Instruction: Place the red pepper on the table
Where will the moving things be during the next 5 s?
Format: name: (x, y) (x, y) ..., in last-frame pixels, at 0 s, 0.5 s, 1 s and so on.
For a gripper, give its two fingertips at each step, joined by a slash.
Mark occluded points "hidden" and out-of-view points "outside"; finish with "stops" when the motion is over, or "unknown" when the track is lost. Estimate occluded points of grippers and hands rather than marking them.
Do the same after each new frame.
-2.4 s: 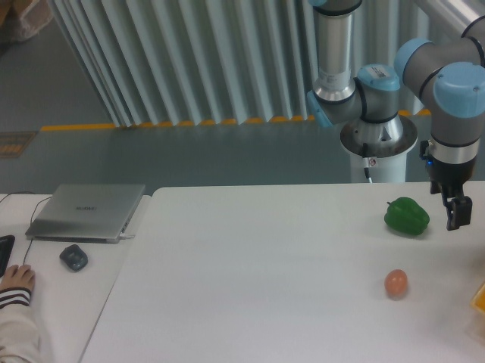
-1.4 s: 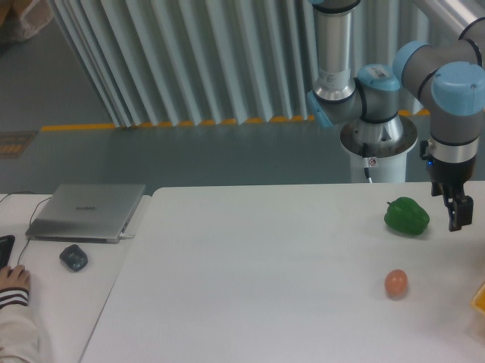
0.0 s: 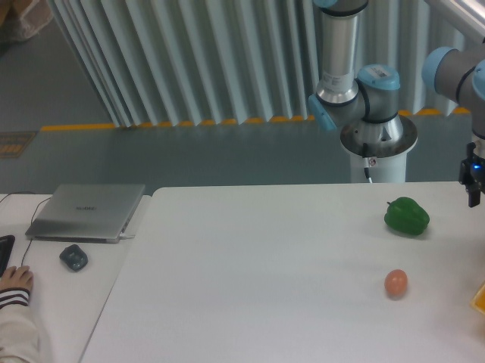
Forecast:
gripper: outside/(481, 206) outside outside outside outside outside outside outside outside outside outside

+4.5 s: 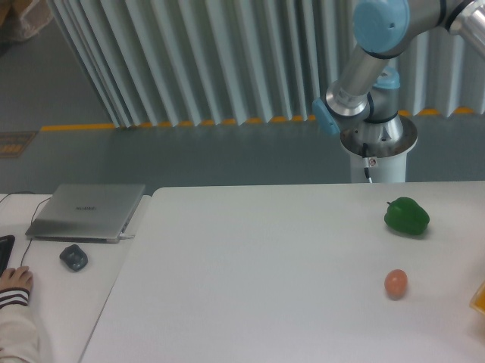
red bell pepper: hidden hidden hidden hidden (483, 245) (449, 250) (392, 270) (350, 293) (349, 297) (373, 327) (373, 329)
gripper: outside outside outside outside outside (460, 255)/(442, 240) (400, 278)/(380, 265) (364, 296)/(348, 285) (361, 299)/(344, 288) (368, 301)/(337, 281) (369, 301)/(337, 280)

